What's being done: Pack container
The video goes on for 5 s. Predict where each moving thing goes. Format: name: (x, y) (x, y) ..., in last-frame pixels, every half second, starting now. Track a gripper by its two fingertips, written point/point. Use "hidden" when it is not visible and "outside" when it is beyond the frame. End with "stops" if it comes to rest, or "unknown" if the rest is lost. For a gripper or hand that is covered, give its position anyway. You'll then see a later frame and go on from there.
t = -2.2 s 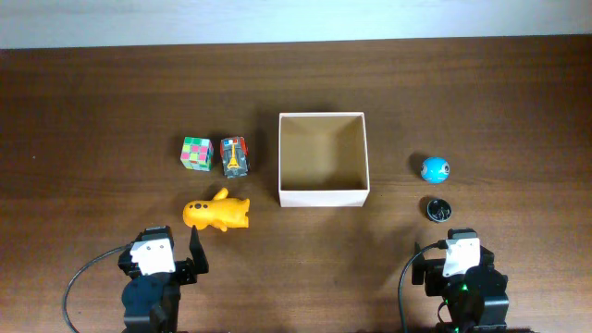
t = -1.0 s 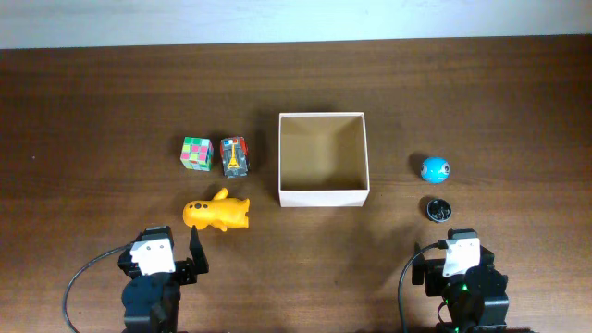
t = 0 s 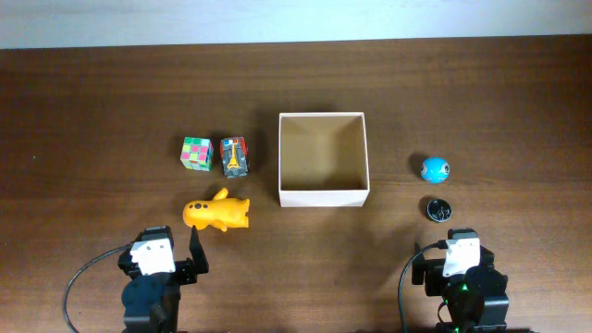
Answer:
red and grey toy truck: (234, 156) (234, 156) (234, 156) (234, 156) (234, 156) (234, 156) (234, 156) (234, 156) (234, 156) (235, 148) (282, 124)
robot's left gripper: (144, 235)/(192, 228) (144, 234)/(192, 227) (163, 220)/(211, 223) (160, 198)/(209, 199) (174, 145)/(219, 146) (218, 162)/(258, 161) (215, 166)/(251, 158) (220, 163)/(252, 159) (221, 164)/(252, 162) (224, 169)/(249, 167) (258, 115)/(288, 118)
robot's right gripper: (416, 245)/(463, 241) (416, 245)/(463, 241) (386, 242)/(426, 230) (406, 216)/(451, 212) (408, 166)/(454, 172) (438, 173)/(479, 194) (437, 180)/(478, 202) stops

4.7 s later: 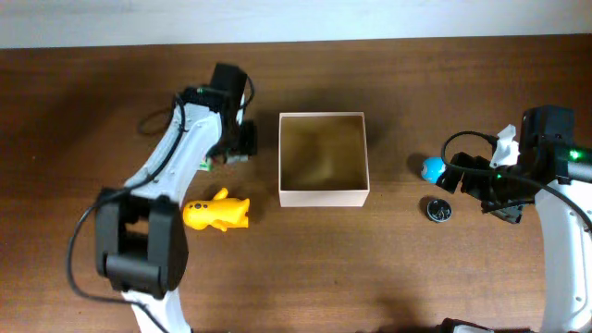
multicolored puzzle cube: (197, 154) (197, 154) (197, 154) (197, 154) (197, 154) (197, 154) (197, 154) (202, 150) (230, 134) (275, 132) (313, 143)
red and grey toy truck: (236, 142) (313, 111) hidden (344, 154) stops
robot's left gripper: (224, 157)/(250, 156) (291, 125)/(321, 130) (328, 158)/(354, 160) (325, 158)/(365, 160) (297, 128)/(344, 135) (177, 132)/(224, 129) (173, 152)/(208, 154) (186, 159)/(212, 161) (194, 154)/(217, 156) (280, 125)/(306, 130) (300, 145)/(324, 148)

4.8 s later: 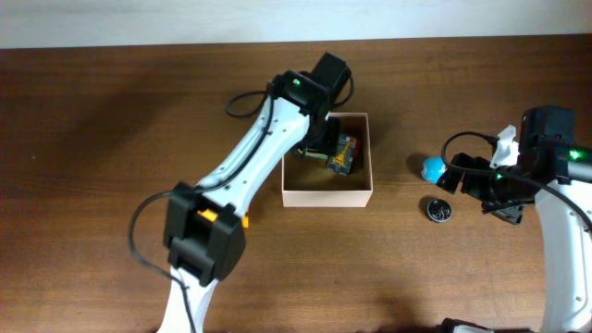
multicolored puzzle cube: (316, 143) (307, 143) (297, 142) (291, 142) (291, 142) (291, 142) (291, 142) hidden hidden hidden hidden
red and grey toy truck: (343, 154) (338, 153) (334, 152) (331, 152) (331, 152) (331, 152) (331, 152) (331, 152) (331, 152) hidden hidden
yellow rubber animal toy: (216, 212) (216, 212) (216, 212) (216, 212) (216, 212) (215, 213) (212, 215) (254, 192) (303, 165) (319, 171) (322, 174)
open white cardboard box: (327, 159) (322, 159) (317, 158) stops
robot's left gripper: (305, 144)/(329, 148) (278, 136)/(318, 140) (256, 112)/(304, 118) (214, 112)/(269, 118) (198, 194)/(245, 193) (204, 214)/(248, 208) (220, 214)/(229, 213) (237, 143)/(243, 142) (307, 153)/(313, 154) (302, 149)/(333, 152) (303, 134)/(329, 137)

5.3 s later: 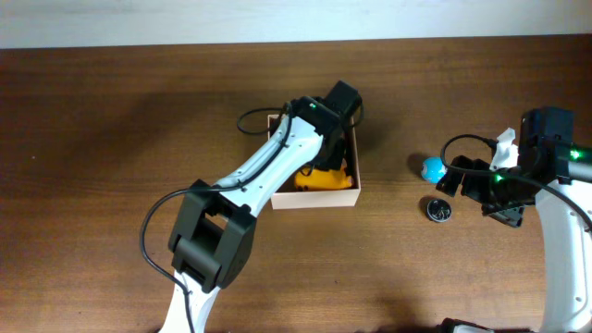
yellow rubber animal toy: (324, 178) (322, 182) (321, 187) stops
open white cardboard box: (314, 161) (312, 166) (311, 171) stops
robot's left gripper: (316, 163)/(322, 164) (325, 170)/(334, 172) (318, 162)/(331, 166) (322, 194)/(336, 198) (318, 174)/(347, 181) (243, 121)/(296, 120) (119, 133)/(170, 111) (114, 134)/(164, 111) stops
robot's right gripper: (437, 187)/(478, 209) (437, 186)/(478, 208) (437, 187)/(478, 209) (437, 186)/(478, 208) (437, 186)/(478, 207) (435, 163)/(476, 177) (423, 162)/(459, 174) (411, 169)/(448, 173) (421, 171)/(443, 173) (391, 126)/(414, 124) (299, 142)/(323, 133)

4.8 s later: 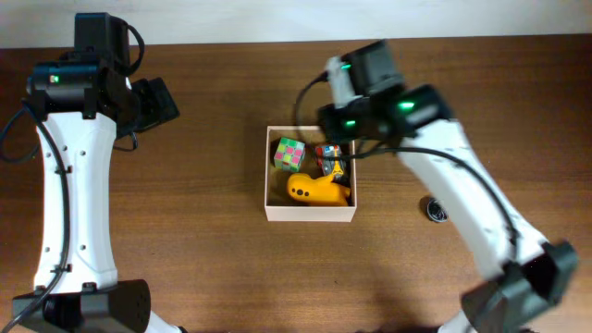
blue ball: hidden (311, 162) (308, 164) (303, 169) stops
robot's right gripper: (315, 128)/(336, 120) (294, 152)/(325, 140) (309, 148)/(314, 146) (309, 163)/(311, 162) (354, 117)/(386, 111) (429, 157)/(469, 171) (419, 204)/(452, 218) (423, 206)/(442, 214) (414, 191)/(433, 198) (333, 147)/(354, 143) (292, 171)/(330, 154)

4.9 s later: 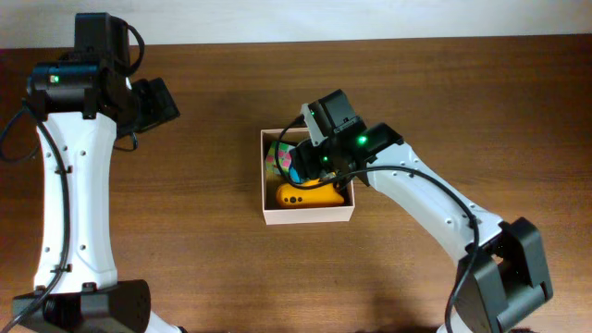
robot's left gripper: (114, 134)/(164, 111) (114, 134)/(164, 111) (114, 134)/(164, 111) (114, 134)/(164, 111) (114, 134)/(164, 111) (114, 134)/(164, 111) (114, 134)/(164, 111) (102, 130)/(154, 107) (89, 178)/(151, 167) (127, 237)/(179, 230) (139, 241)/(188, 235)
robot's right gripper: (293, 165)/(325, 151) (308, 157)/(355, 133) (416, 152)/(486, 125) (470, 205)/(541, 199) (421, 235)/(470, 231) (412, 242)/(458, 239) stops

